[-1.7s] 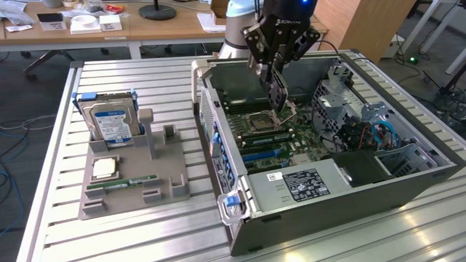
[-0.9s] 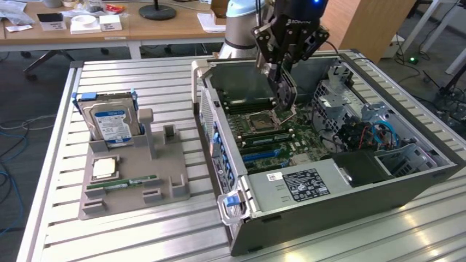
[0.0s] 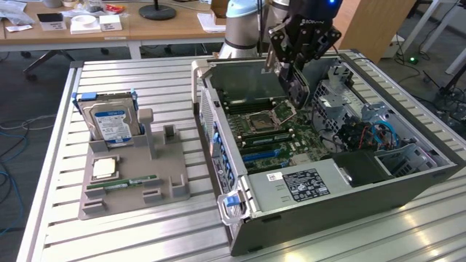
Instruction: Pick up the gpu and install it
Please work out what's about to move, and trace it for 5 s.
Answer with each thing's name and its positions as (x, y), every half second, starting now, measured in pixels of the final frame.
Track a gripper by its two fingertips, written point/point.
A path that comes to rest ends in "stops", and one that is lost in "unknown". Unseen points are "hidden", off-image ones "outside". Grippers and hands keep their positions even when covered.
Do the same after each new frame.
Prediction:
green graphics card with black fan: (292, 81) (299, 80) (306, 79) (312, 78) (315, 78) (317, 78) stops
gripper: (292, 76)/(284, 77) (299, 76)/(292, 76) (307, 75)/(300, 76) (313, 74)/(306, 75) (316, 74)/(309, 75) (319, 74)/(311, 74) stops

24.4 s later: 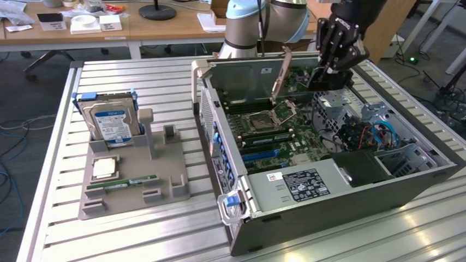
green graphics card with black fan: (313, 78) (313, 79) (312, 81) (311, 83) (310, 85) (309, 87) (308, 88) (306, 89) (305, 90) stops
gripper: (319, 74)/(323, 79) (319, 76)/(323, 81) (318, 76)/(322, 81) (317, 78)/(320, 83) (316, 80)/(319, 85) (315, 80)/(319, 85) (314, 83)/(317, 89) (312, 87)/(315, 92) stops

